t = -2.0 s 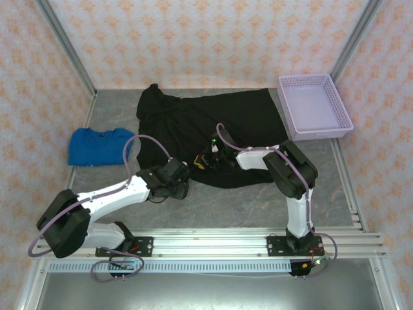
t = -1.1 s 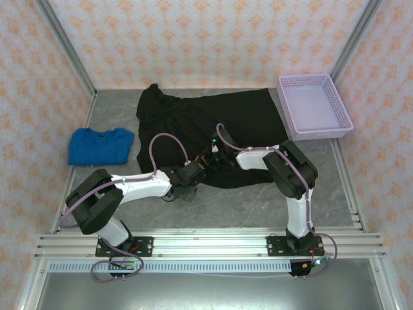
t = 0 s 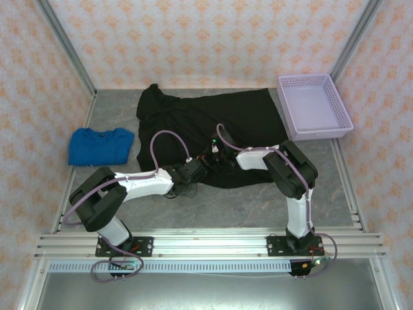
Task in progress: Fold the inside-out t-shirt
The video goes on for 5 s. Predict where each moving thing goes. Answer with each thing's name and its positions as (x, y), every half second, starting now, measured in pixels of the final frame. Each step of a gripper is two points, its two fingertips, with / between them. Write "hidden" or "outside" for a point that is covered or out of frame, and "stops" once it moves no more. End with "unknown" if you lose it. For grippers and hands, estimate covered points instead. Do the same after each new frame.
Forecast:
robot's left gripper: (185, 184)/(190, 186) (185, 181)/(185, 181) (165, 171)/(165, 171) (159, 165)/(159, 165) (159, 164)/(159, 164) (151, 160)/(151, 160) (131, 153)/(131, 153) stops
robot's right gripper: (196, 164)/(196, 164) (197, 164)/(197, 164) (215, 152)/(222, 156) (287, 164)/(298, 170) (289, 178)/(297, 185) (289, 176)/(292, 178) (293, 181)/(294, 181) (290, 170)/(295, 175) (288, 182)/(295, 188) (284, 181)/(293, 189) (290, 187)/(290, 188)

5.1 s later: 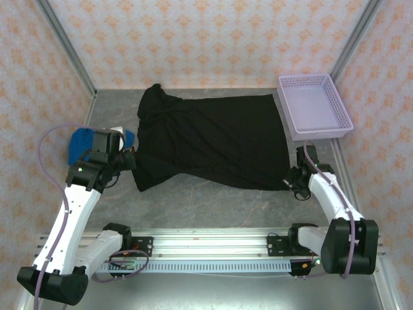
black t-shirt: (210, 140) (208, 138) (208, 136) (207, 135) (206, 133) (206, 132) (206, 131) (206, 131) (207, 131) (213, 136) (211, 140)
robot's left gripper: (128, 155)/(128, 155) (123, 154)/(123, 154) (130, 139)/(130, 139) (134, 125)/(134, 125) (136, 125)/(136, 125) (138, 121)/(138, 121) (142, 125)/(142, 125) (131, 130)/(142, 127) (149, 167)/(159, 163) (143, 172)/(151, 168) (137, 174)/(147, 170)
robot's right gripper: (293, 186)/(293, 186) (300, 178)/(300, 178) (291, 146)/(291, 146) (282, 136)/(282, 136) (282, 132)/(282, 132) (287, 131)/(287, 131) (284, 127)/(285, 127) (272, 131)/(281, 133) (272, 153)/(278, 155) (283, 162)/(289, 164) (281, 164)/(290, 167)

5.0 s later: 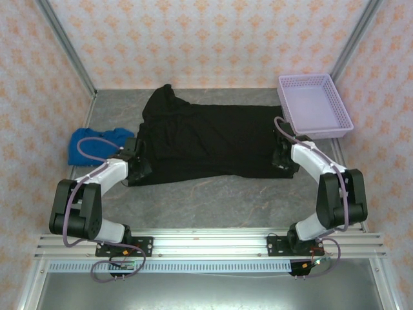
black t-shirt: (211, 140) (211, 140) (212, 150) (212, 150) (212, 150) (211, 152) (211, 155) (210, 158) stops
robot's left gripper: (138, 175)/(147, 170) (146, 172)/(156, 167) (139, 187)/(149, 182) (152, 167)/(161, 162) (162, 162)/(162, 162) (175, 142)/(178, 141) (162, 152)/(171, 149) (150, 187)/(159, 183) (151, 135)/(164, 130) (167, 100)/(180, 99) (168, 106)/(176, 106)
robot's right gripper: (281, 165)/(290, 167) (282, 171)/(287, 173) (286, 182)/(289, 184) (281, 174)/(286, 176) (280, 174)/(285, 176) (280, 172)/(285, 175) (276, 170)/(284, 173) (277, 181)/(285, 184) (274, 147)/(282, 151) (268, 138)/(276, 143) (265, 141)/(274, 145)

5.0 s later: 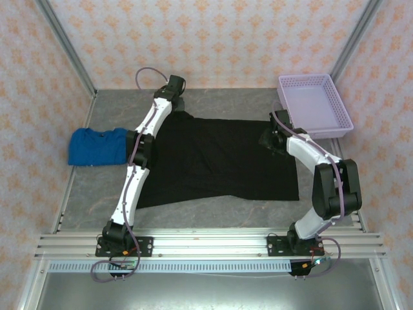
black t-shirt: (210, 158) (210, 157) (209, 157) (209, 156) (209, 156) (209, 156) (209, 155) (206, 152) stops
robot's left gripper: (168, 105)/(176, 105) (167, 102)/(168, 101) (165, 92)/(166, 92) (168, 92)/(168, 92) (168, 93)/(169, 93) (169, 93)/(169, 93) (169, 93)/(169, 93) (163, 90)/(163, 90) stops
robot's right gripper: (265, 141)/(274, 145) (264, 142)/(273, 146) (268, 126)/(277, 130) (268, 120)/(277, 123) (273, 121)/(285, 123) (273, 121)/(284, 122) (276, 120)/(277, 120) (268, 120)/(277, 119) (250, 128)/(261, 127) (265, 109)/(277, 110) (268, 115)/(281, 116)

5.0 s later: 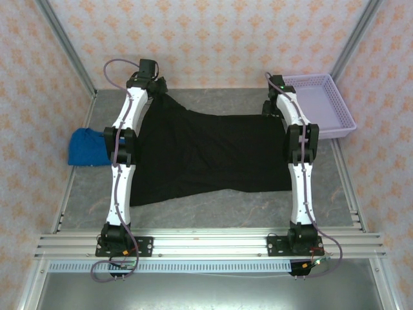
black t-shirt: (206, 151) (206, 149) (207, 148) (207, 150) (207, 161) (208, 165) stops
robot's left gripper: (160, 89)/(160, 89) (160, 89)/(160, 89) (162, 89)/(162, 89) (159, 87)/(159, 87) (155, 127)/(155, 127) (154, 156)/(154, 156) (146, 164)/(157, 160) (145, 160)/(157, 157) (144, 166)/(155, 163) (142, 174)/(153, 172) (139, 166)/(151, 162)
robot's right gripper: (268, 115)/(281, 116) (272, 116)/(276, 116) (275, 115)/(275, 115) (279, 114)/(279, 114) (282, 129)/(282, 129) (283, 141)/(283, 142) (265, 136)/(275, 138) (216, 154)/(226, 153) (257, 134)/(267, 136) (267, 150)/(276, 152) (263, 144)/(276, 147)

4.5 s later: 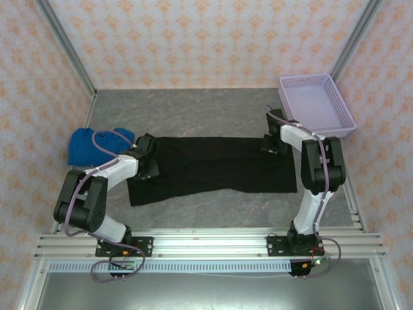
black t-shirt: (208, 167) (208, 167) (208, 168) (208, 168) (211, 167) (213, 167) (191, 166) (188, 166) (201, 166) (217, 166) (226, 165)
robot's left gripper: (142, 174)/(153, 172) (139, 165)/(151, 162) (127, 162)/(148, 153) (134, 165)/(152, 158) (148, 162)/(152, 160) (156, 158)/(156, 158) (123, 147)/(123, 147) (131, 138)/(131, 138) (189, 133)/(190, 134) (230, 151)/(230, 151) (233, 150)/(247, 154)
robot's right gripper: (267, 150)/(276, 153) (263, 144)/(275, 147) (240, 149)/(252, 151) (238, 150)/(250, 152) (237, 150)/(249, 153) (240, 149)/(252, 152) (245, 146)/(258, 147) (246, 146)/(259, 148) (254, 152)/(266, 155) (259, 155)/(271, 158) (269, 155)/(282, 161)

